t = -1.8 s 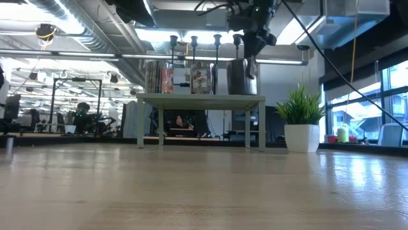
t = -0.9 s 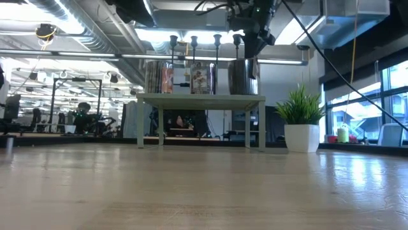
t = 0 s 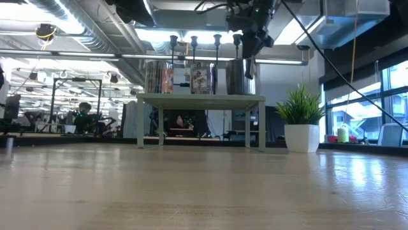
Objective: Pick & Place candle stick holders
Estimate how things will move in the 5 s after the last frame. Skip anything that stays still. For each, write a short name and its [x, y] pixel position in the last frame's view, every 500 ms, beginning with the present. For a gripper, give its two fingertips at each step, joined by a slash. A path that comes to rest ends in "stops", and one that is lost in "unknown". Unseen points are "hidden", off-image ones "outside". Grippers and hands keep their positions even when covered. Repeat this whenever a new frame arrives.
robot's left gripper: [152, 26]/[151, 23] [152, 26]/[151, 23] [152, 26]/[151, 23] [152, 26]/[151, 23] [138, 18]/[137, 14] [99, 8]/[96, 4] [89, 13]/[86, 8] [98, 30]/[94, 26] [98, 33]/[95, 29] stops
robot's right gripper: [244, 65]/[244, 65] [243, 62]/[244, 63] [257, 18]/[258, 19] outside outside [292, 20]/[292, 20] [312, 28]/[312, 28] [316, 46]/[316, 46] [319, 56]/[319, 56] [316, 59]/[316, 59] [316, 59]/[316, 59]

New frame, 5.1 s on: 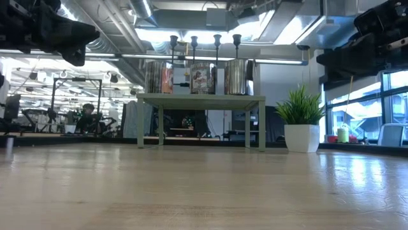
robot's right gripper: [316, 59]/[316, 59] [316, 59]/[316, 59] [316, 59]/[316, 59] [316, 59]/[316, 59] [316, 59]/[316, 59] [316, 59]/[316, 59] [317, 55]/[317, 55] [325, 26]/[325, 26] [326, 45]/[326, 45] [326, 49]/[326, 49] [326, 49]/[326, 49]

